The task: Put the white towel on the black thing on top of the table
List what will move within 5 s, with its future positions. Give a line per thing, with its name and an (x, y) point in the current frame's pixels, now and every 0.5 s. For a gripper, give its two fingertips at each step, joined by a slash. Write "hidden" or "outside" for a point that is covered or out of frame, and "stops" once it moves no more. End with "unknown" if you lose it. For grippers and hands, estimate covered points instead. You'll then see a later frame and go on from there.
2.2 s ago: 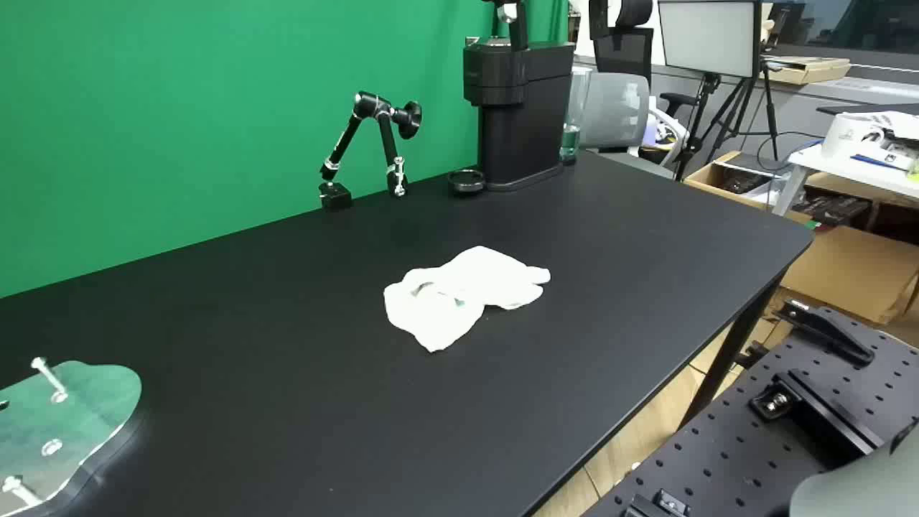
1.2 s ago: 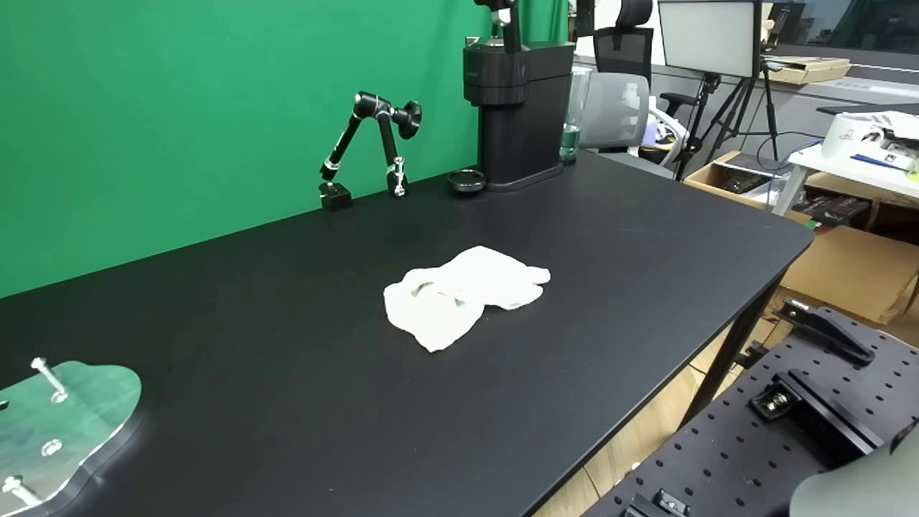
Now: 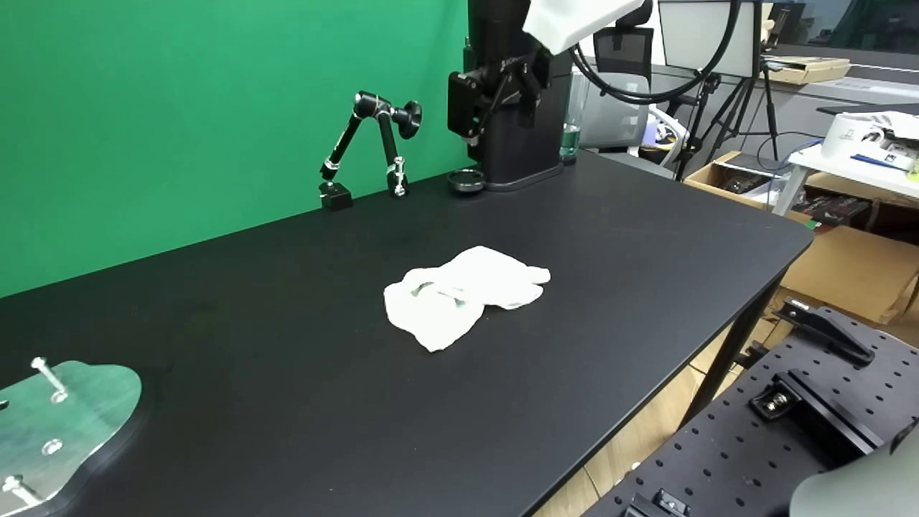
white towel: (461, 296) (461, 296) (461, 296) (461, 296) (461, 296) (461, 296) (461, 296) (461, 296) (461, 295) (464, 281) (454, 232)
gripper: (521, 124)/(478, 155) (527, 152)/(488, 185) (533, 194)/(510, 235) (513, 240)/(494, 278) (505, 242)/(486, 280) (497, 247)/(471, 283) (491, 268)/(467, 296) (482, 282)/(474, 292) (476, 278)/(476, 279) (478, 241)/(478, 242) (459, 180)/(458, 181)

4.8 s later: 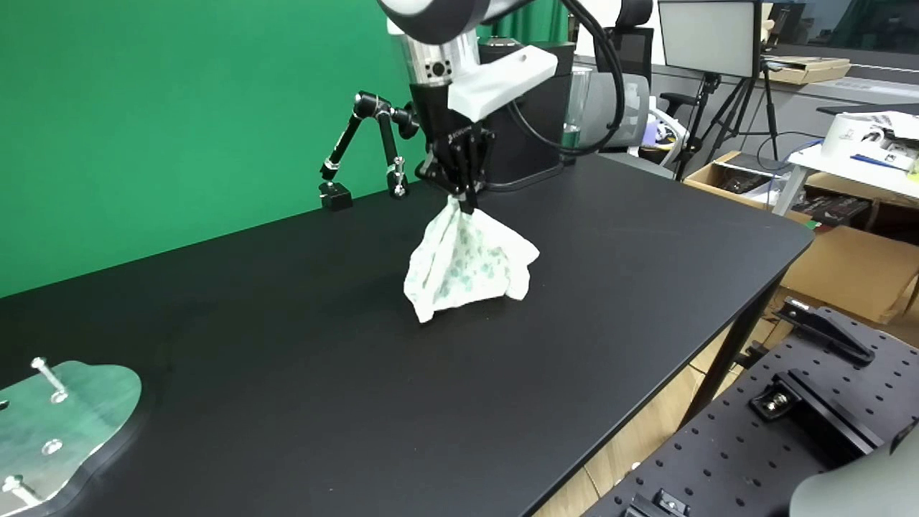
white towel: (467, 263) (436, 185) (410, 134) (400, 150) (396, 169) (396, 174) (394, 174) (398, 174) (403, 175) (410, 175) (416, 175)
gripper: (469, 208)/(468, 208) (434, 123)/(433, 124) (398, 60)/(397, 61) (386, 98)/(385, 98) (361, 148)/(361, 148) (354, 167)/(353, 167) (355, 154)/(354, 154) (367, 155)/(366, 156) (380, 171)/(380, 172) (388, 169)/(388, 170) (410, 166)/(409, 167)

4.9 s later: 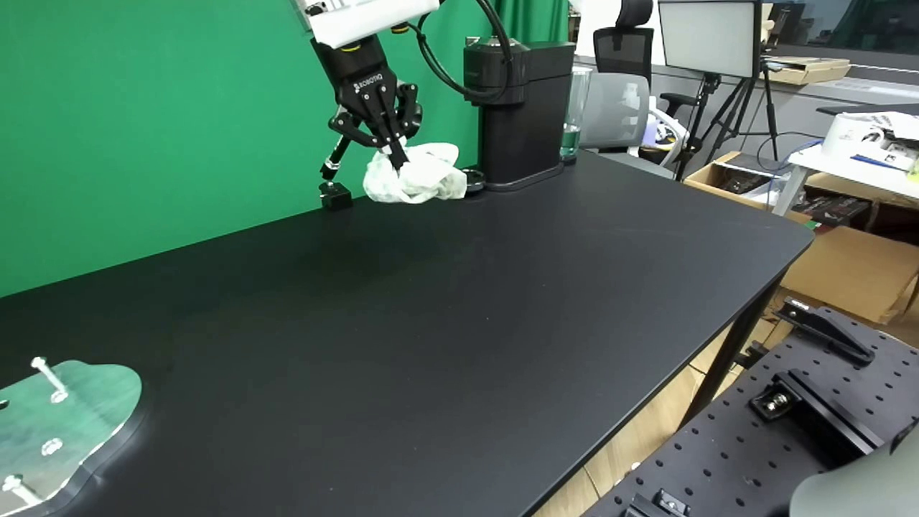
white towel: (415, 175) (419, 178) (408, 225) (411, 247) (415, 269) stops
gripper: (402, 166)/(401, 166) (423, 170)/(422, 170) (434, 168)/(417, 178) (449, 145)/(408, 171) (478, 166)/(440, 204) (481, 169)/(444, 208) (481, 169)/(444, 208) (431, 178)/(393, 213) (431, 213)/(389, 240) (450, 234)/(411, 259) (440, 255)/(423, 268)

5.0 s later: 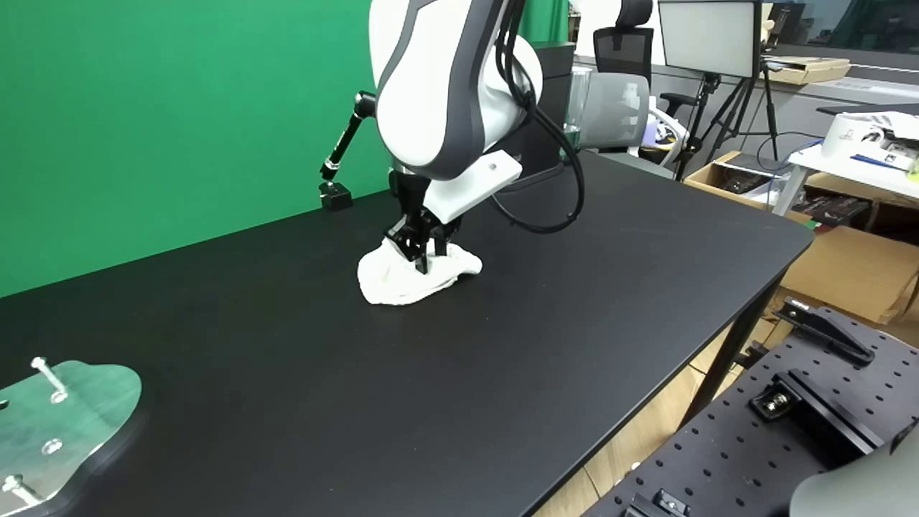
white towel: (415, 269) (414, 268) (417, 241) (388, 178) (388, 150) (392, 157) (400, 163) (405, 163) (408, 173) (410, 187) (413, 202)
gripper: (440, 255)/(423, 268) (429, 263)/(429, 264) (408, 201)/(407, 202) (385, 112)/(384, 112) (385, 76)/(384, 76) (397, 98)/(396, 98) (421, 112)/(420, 112) (448, 125)/(447, 125) (459, 139)/(458, 140) (467, 136)/(441, 148) (469, 122)/(419, 144)

